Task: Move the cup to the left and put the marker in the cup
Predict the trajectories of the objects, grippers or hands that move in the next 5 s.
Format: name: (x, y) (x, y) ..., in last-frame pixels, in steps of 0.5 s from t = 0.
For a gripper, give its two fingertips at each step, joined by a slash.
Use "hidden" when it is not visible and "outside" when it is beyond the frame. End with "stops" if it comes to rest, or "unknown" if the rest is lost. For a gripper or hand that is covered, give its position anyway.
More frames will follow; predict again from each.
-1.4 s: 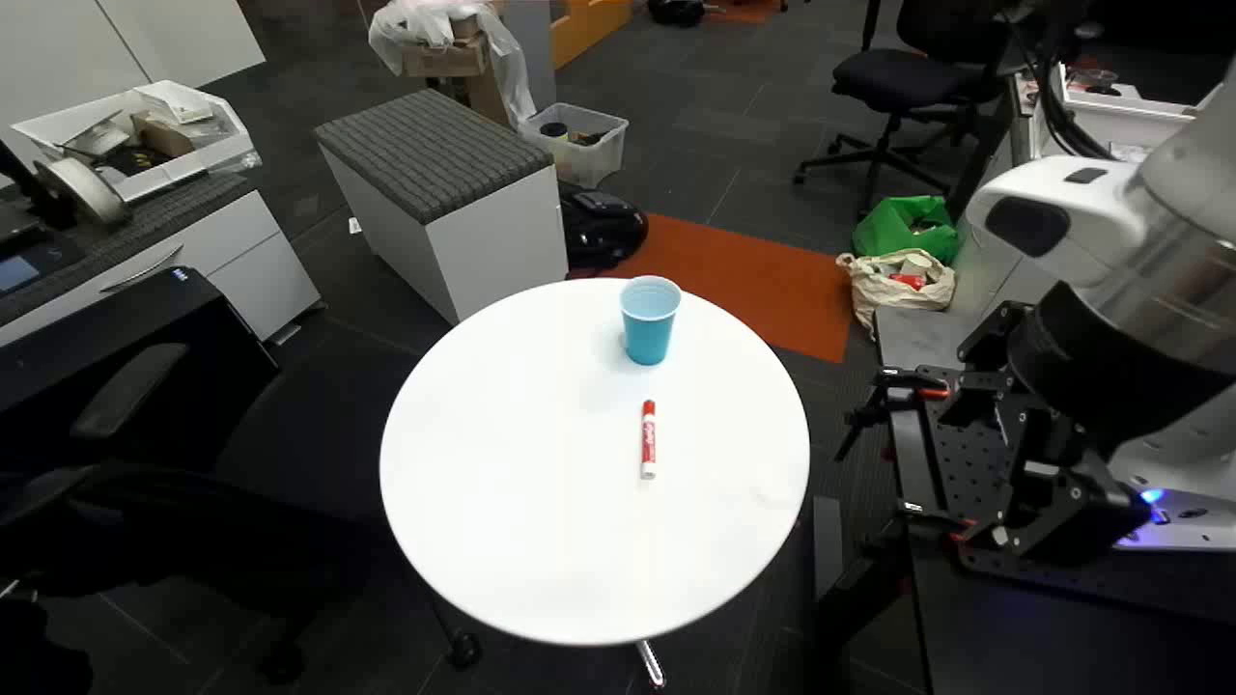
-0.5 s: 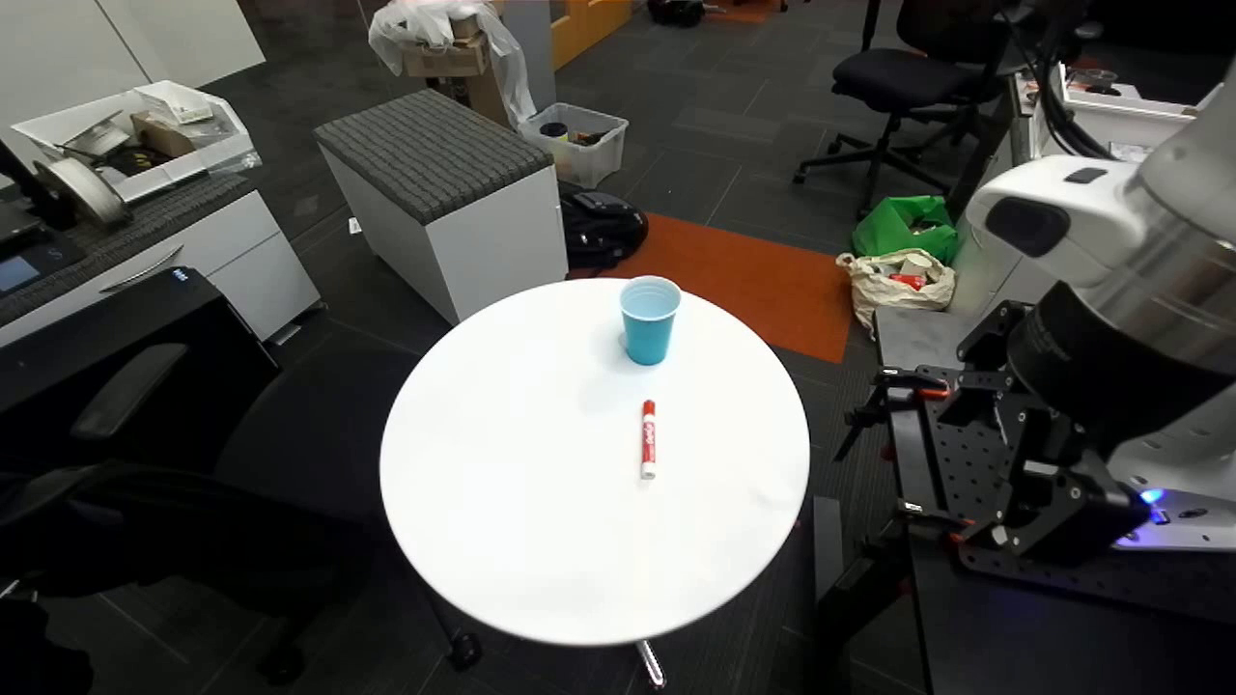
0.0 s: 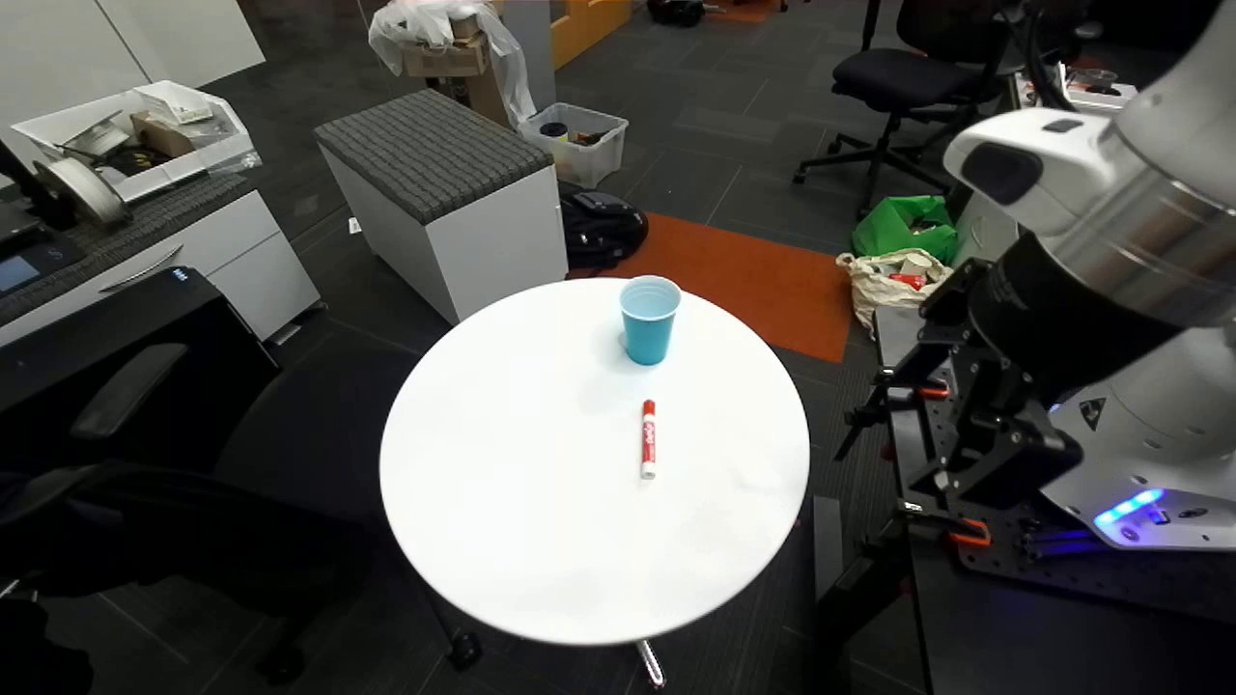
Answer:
gripper: (901, 381)/(918, 483) (844, 287)/(833, 362) (807, 242)/(786, 307) (786, 243)/(766, 306) (761, 234)/(744, 300) (718, 225)/(696, 287) (702, 223)/(678, 280) (691, 253)/(668, 309) (684, 258)/(661, 315) (669, 253)/(646, 311) (656, 247)/(631, 302)

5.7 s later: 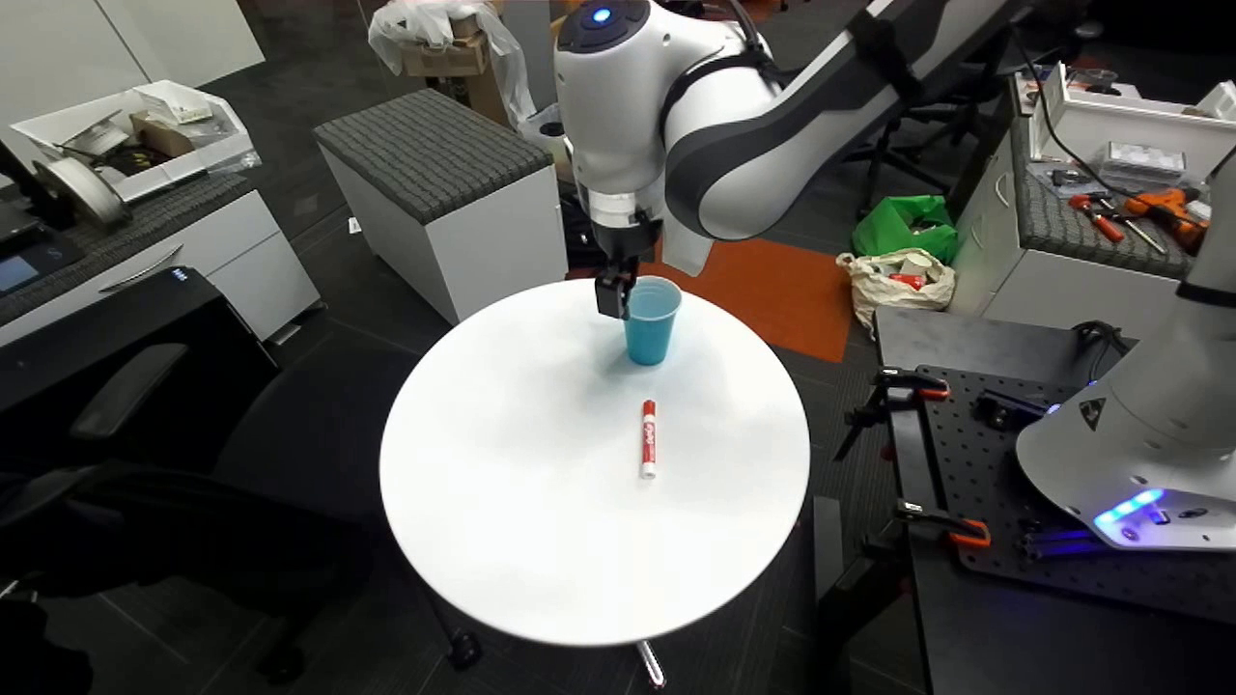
blue plastic cup: (649, 320) (649, 320) (649, 320) (649, 320) (644, 324) (635, 329) (620, 327) (593, 321) (562, 336) (538, 371) (530, 412)
gripper: (644, 263)/(621, 315) (640, 282)/(620, 333) (640, 303)/(619, 352) (640, 321)/(619, 366) (632, 336)/(623, 355) (624, 340)/(624, 341) (612, 337)/(612, 339) (586, 334)/(585, 336) (558, 354)/(558, 356) (533, 389)/(533, 391) (530, 445)/(530, 448)

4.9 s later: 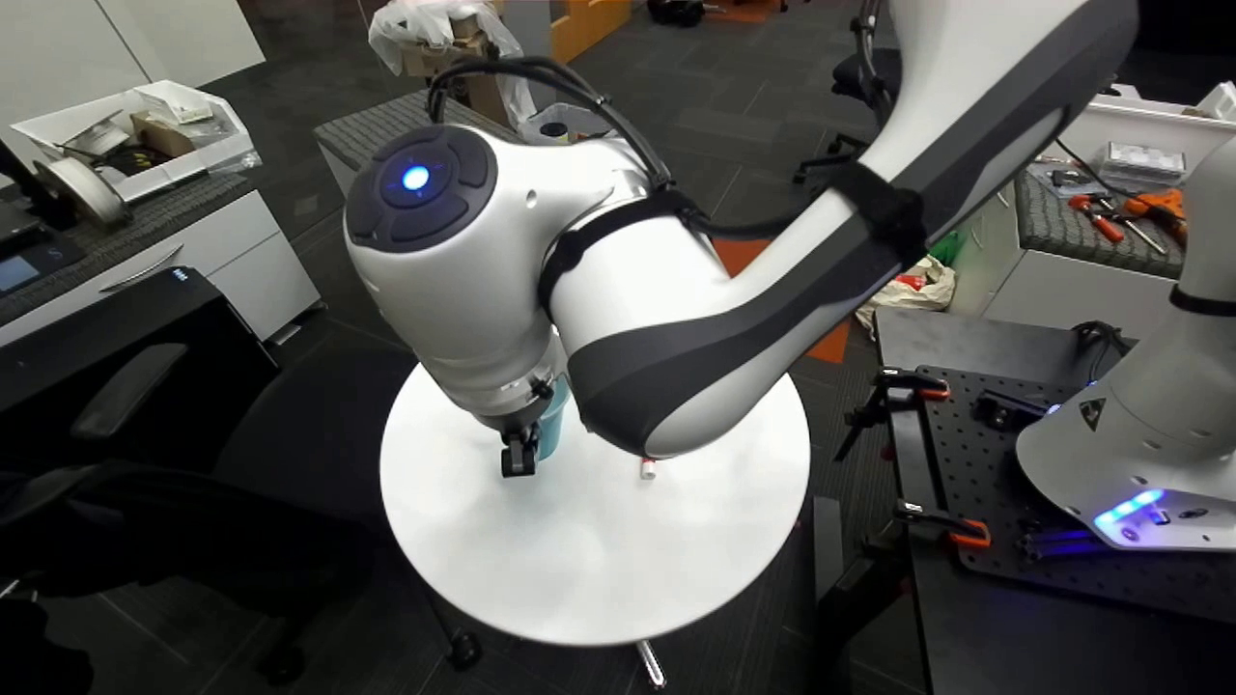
blue plastic cup: (529, 405) (531, 430) stops
gripper: (529, 433)/(529, 435) (534, 466)/(535, 468) (533, 466)/(534, 468) (534, 451)/(537, 472) (524, 418)/(531, 478) (532, 382)/(534, 454) (570, 350)/(569, 424) (644, 295)/(658, 358) (668, 281)/(710, 326) (648, 309)/(708, 339) (644, 336)/(710, 360)

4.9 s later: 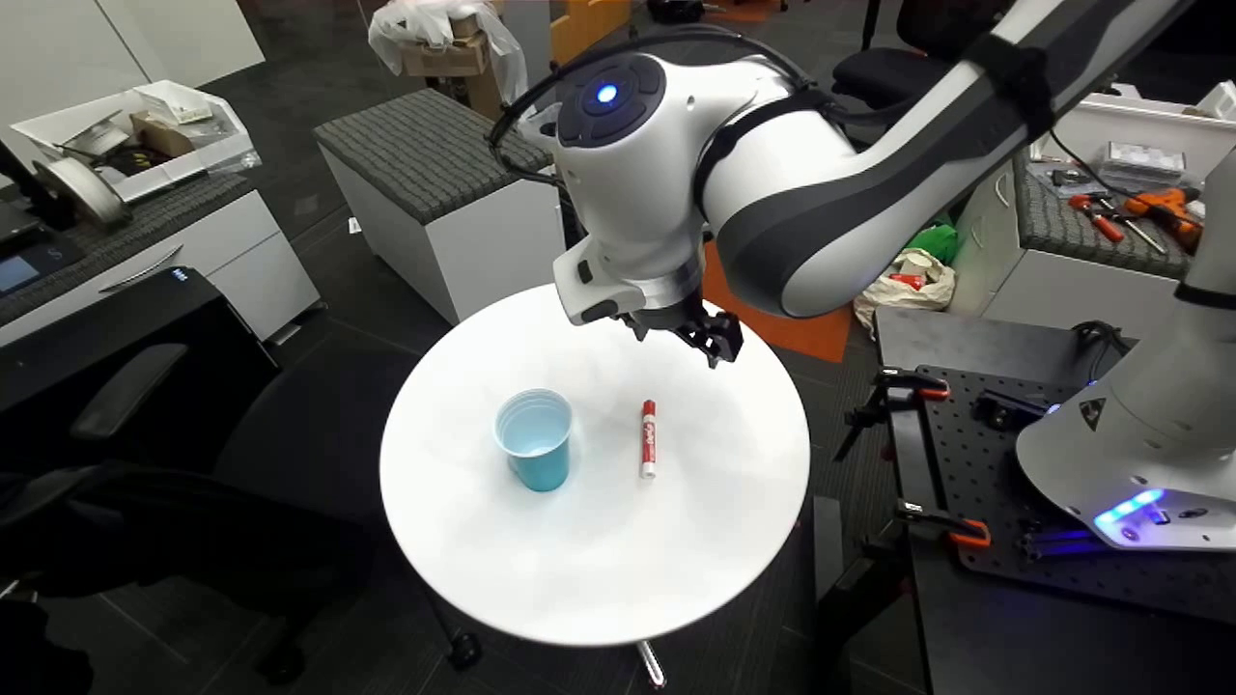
gripper: (644, 336)/(710, 360) (643, 338)/(710, 361) (606, 355)/(676, 368) (592, 376)/(659, 384) (589, 393)/(655, 400) (592, 400)/(656, 409) (611, 413)/(674, 421) (625, 421)/(685, 428) (628, 424)/(683, 430) (623, 426)/(677, 433) (626, 430)/(664, 435)

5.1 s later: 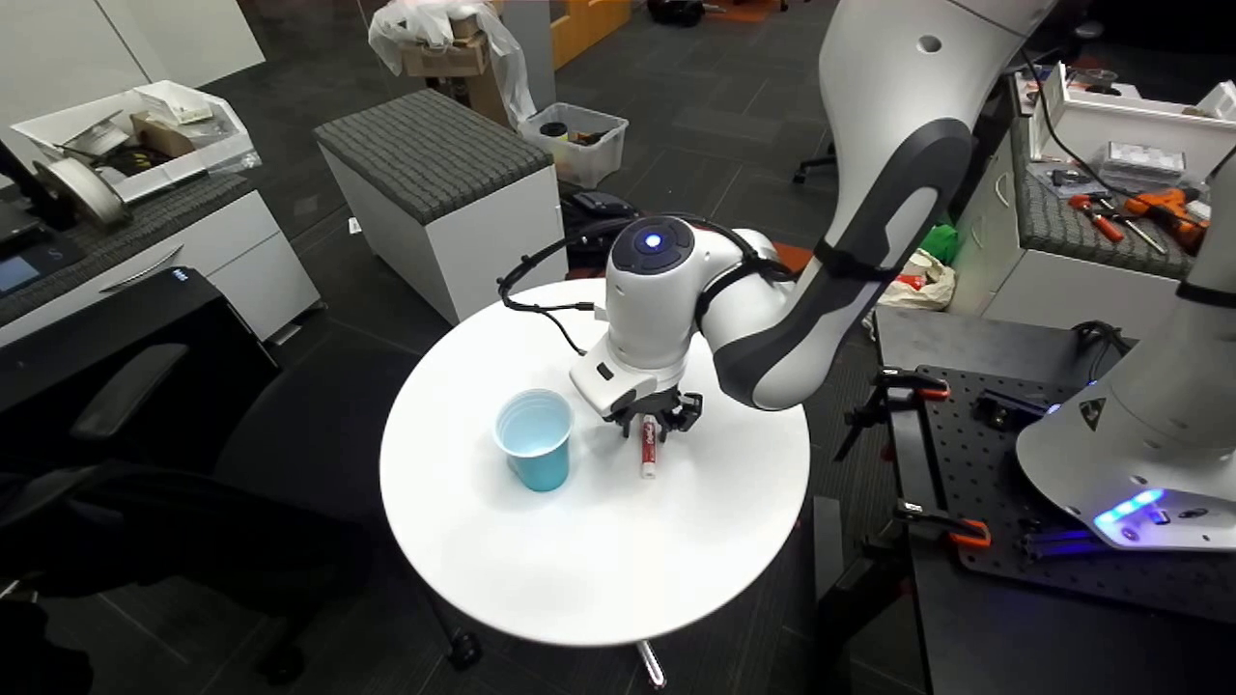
red and white marker: (649, 438) (643, 434) (640, 425) (648, 386) (637, 355) (621, 334) (608, 330) hidden hidden hidden hidden
gripper: (627, 430)/(661, 434) (637, 430)/(649, 432) (638, 417)/(651, 420) (644, 379)/(657, 384) (641, 334)/(654, 340) (619, 317)/(633, 324) (599, 311)/(613, 316) (571, 312)/(585, 316) (545, 326)/(560, 328) (530, 351)/(545, 352) (530, 358)/(545, 359)

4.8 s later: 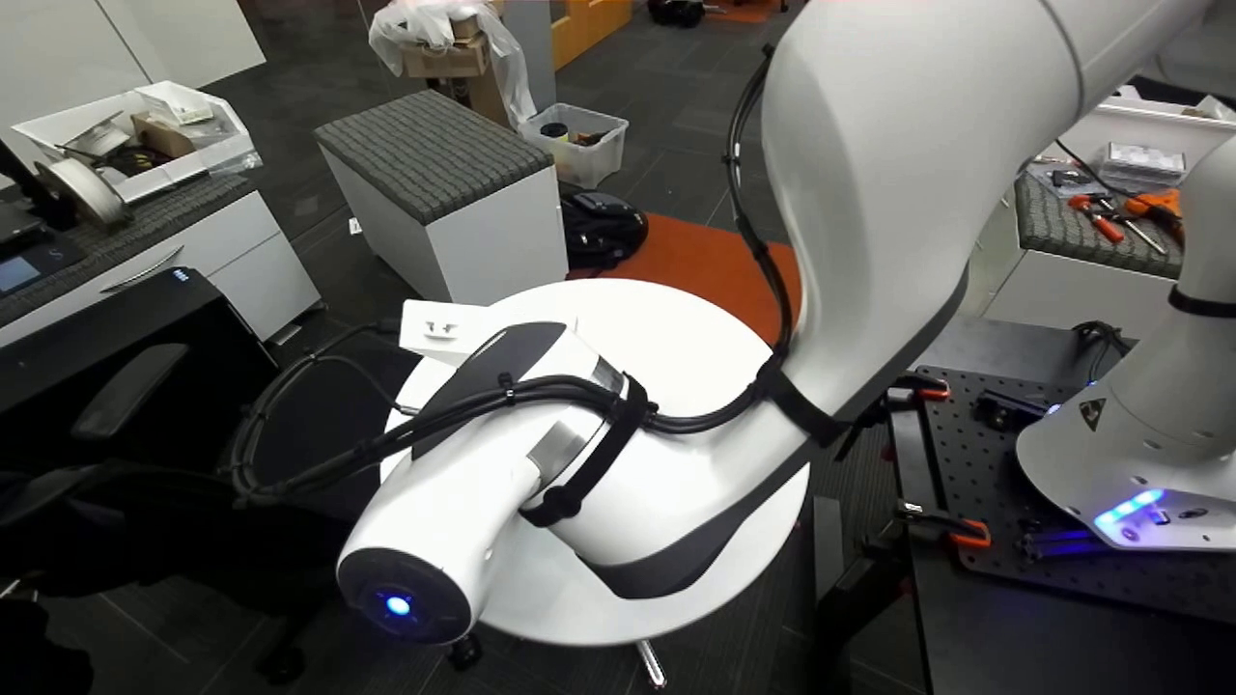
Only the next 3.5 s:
red and white marker: hidden hidden hidden (531, 388) hidden hidden hidden (548, 436)
gripper: (530, 359)/(546, 360) (529, 359)/(544, 359) (526, 372)/(541, 371) (527, 391)/(541, 390) (512, 404)/(553, 401) (487, 401)/(560, 398) (489, 344)/(564, 354) (512, 297)/(581, 319)

